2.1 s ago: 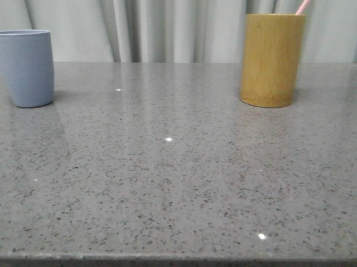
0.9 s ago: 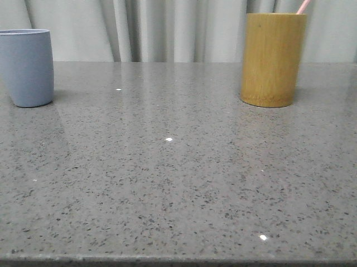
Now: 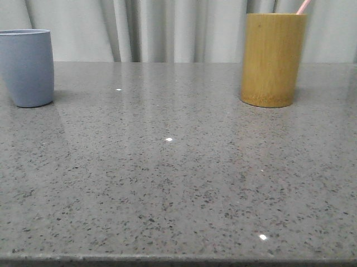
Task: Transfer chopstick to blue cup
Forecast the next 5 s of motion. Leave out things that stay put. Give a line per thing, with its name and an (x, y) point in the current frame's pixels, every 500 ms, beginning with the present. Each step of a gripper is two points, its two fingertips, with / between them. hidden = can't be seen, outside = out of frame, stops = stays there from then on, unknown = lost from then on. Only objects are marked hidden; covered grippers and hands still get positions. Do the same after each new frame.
blue cup: (27, 68) (27, 68) (27, 68) (27, 68) (27, 68) (27, 67) (39, 62) (93, 45) (138, 63) (148, 69) (150, 70)
left gripper: outside outside outside outside outside (0, 46)/(16, 42) (11, 43)/(18, 41) (62, 22)/(70, 21) (110, 40)/(118, 39) (117, 48)/(133, 45) (113, 51)/(141, 45)

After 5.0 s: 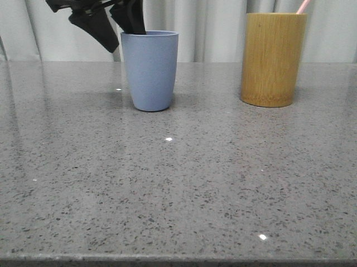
left gripper: (113, 51)/(141, 45) (100, 23)/(137, 18) outside outside outside outside outside outside outside outside outside

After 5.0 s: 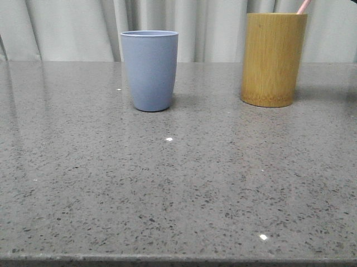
pink chopstick: (287, 32) (287, 32) (289, 26) (288, 18) (282, 4) hidden (159, 2) (161, 12) (165, 30) (158, 34) (158, 34)

